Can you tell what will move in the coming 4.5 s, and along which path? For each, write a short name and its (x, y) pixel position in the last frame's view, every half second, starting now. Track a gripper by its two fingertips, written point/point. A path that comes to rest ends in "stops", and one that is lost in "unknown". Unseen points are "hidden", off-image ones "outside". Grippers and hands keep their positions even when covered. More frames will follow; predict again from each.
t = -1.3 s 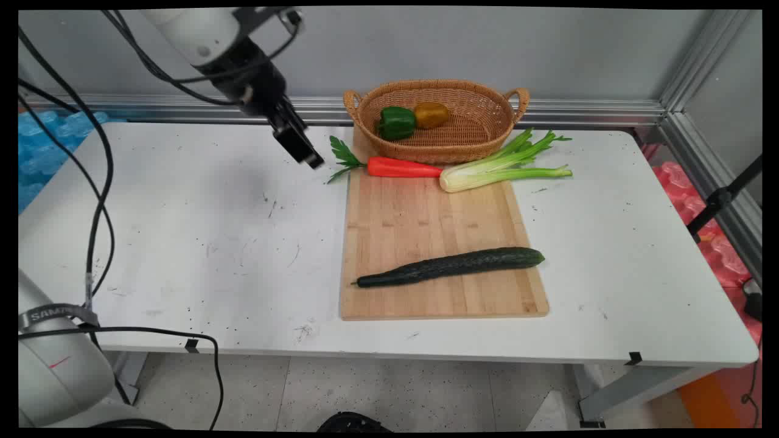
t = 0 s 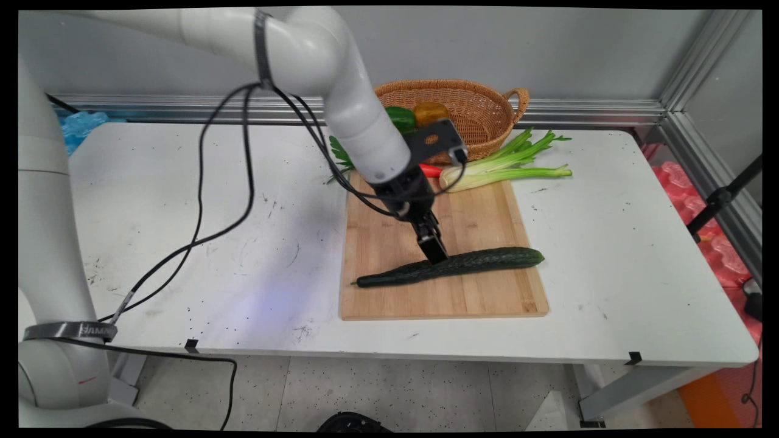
dark green cucumber: (449, 265) (449, 265) (451, 265) (449, 246) (437, 188) (425, 130) (423, 96) (438, 100) (450, 103) (458, 105)
robot gripper: (439, 263)/(435, 247) (452, 274)/(445, 253) (459, 279)/(452, 257) (455, 256)/(450, 239) (445, 197)/(440, 181) (434, 137)/(429, 123) (433, 103)/(428, 90) (446, 107)/(441, 94) (457, 111)/(452, 97) (463, 113)/(458, 100)

